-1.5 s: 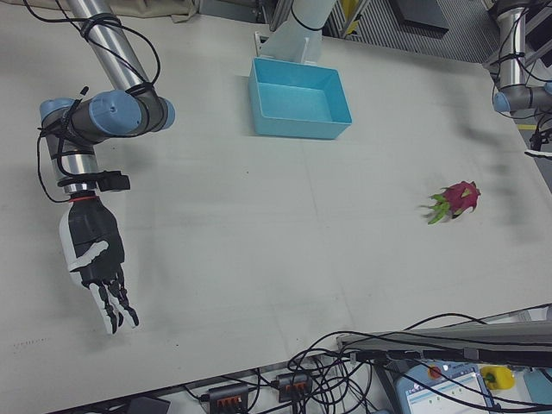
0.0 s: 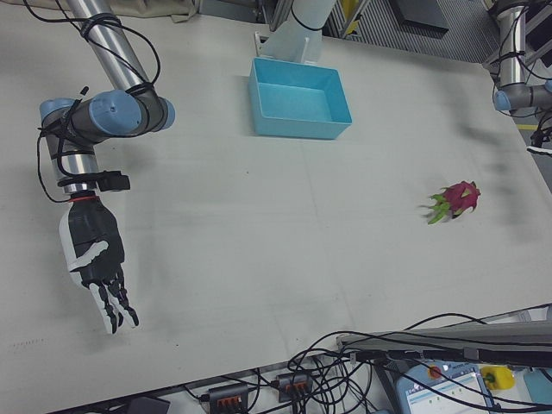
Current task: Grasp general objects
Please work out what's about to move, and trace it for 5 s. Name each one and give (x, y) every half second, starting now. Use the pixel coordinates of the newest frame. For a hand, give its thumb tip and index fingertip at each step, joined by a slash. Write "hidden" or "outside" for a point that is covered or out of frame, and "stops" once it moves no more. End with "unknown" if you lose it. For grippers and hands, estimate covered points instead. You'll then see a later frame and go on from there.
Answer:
right robot hand: (528, 148)/(550, 195) (528, 148)/(550, 195) (528, 148)/(550, 195) (528, 149)/(550, 195) (527, 150)/(550, 196) (527, 151)/(550, 197) (526, 156)/(550, 199) (525, 160)/(550, 202) (525, 156)/(550, 200) (526, 153)/(550, 199) (528, 151)/(550, 199)

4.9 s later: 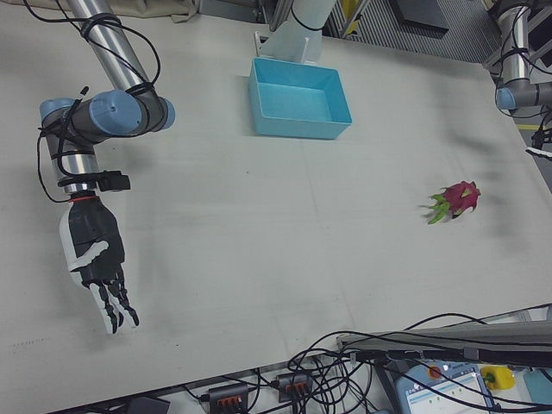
right robot hand: (527, 150)/(550, 198) (530, 155)/(550, 202) (533, 161)/(550, 206) stops

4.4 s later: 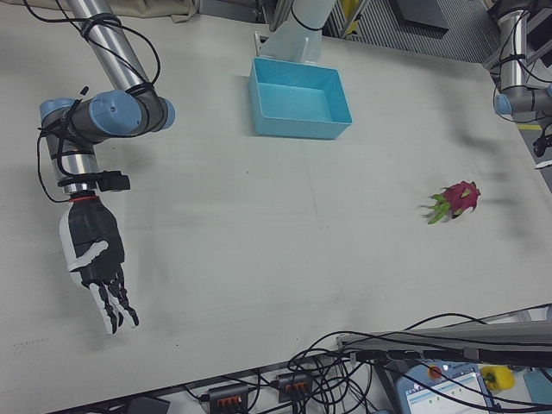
right robot hand: (536, 167)/(550, 210) (535, 165)/(550, 210) (533, 163)/(550, 210) (531, 163)/(550, 209) (529, 163)/(550, 209) (529, 163)/(550, 206) (531, 162)/(550, 200) (533, 161)/(550, 194) (533, 161)/(550, 190) (528, 161)/(548, 189) (522, 162)/(545, 189)

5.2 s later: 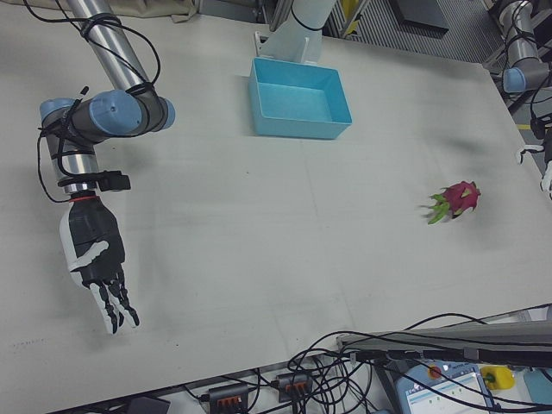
right robot hand: (520, 162)/(543, 189) (514, 158)/(539, 189) (509, 154)/(535, 188) (503, 149)/(530, 188) (502, 153)/(530, 190) (502, 158)/(529, 193) (501, 162)/(529, 195) (512, 163)/(532, 191) (523, 163)/(535, 188) (531, 161)/(541, 186) (530, 157)/(547, 186)

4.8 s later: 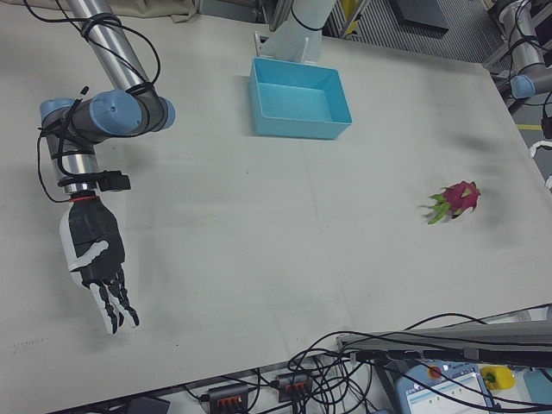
right robot hand: (531, 157)/(547, 186) (528, 156)/(548, 184) (512, 158)/(529, 187) (490, 162)/(496, 193) (481, 164)/(481, 196) (482, 167)/(479, 197) (483, 169)/(478, 197) (479, 168)/(474, 198) (472, 165)/(470, 198) (470, 167)/(468, 199) (461, 169)/(458, 201)

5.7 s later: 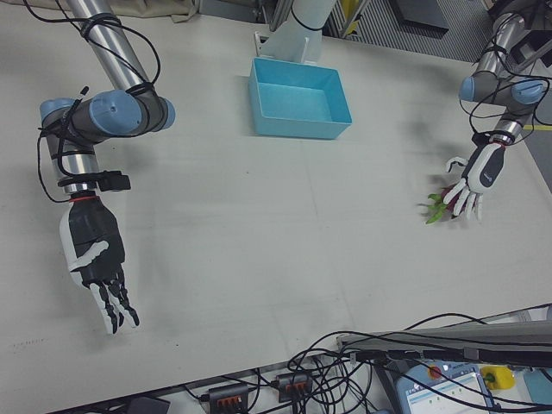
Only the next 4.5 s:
pink dragon fruit: (454, 201) (455, 200) (455, 200) (455, 200) (455, 200) (456, 199) (459, 197) (463, 194) (475, 183) (486, 172)
right robot hand: (448, 171)/(445, 203) (450, 175)/(450, 207) (452, 179)/(453, 212) (450, 181)/(451, 214) (451, 183)/(451, 216) (453, 184)/(450, 215) (456, 183)/(449, 212) (460, 181)/(450, 207) (472, 170)/(463, 195) (483, 159)/(476, 183)

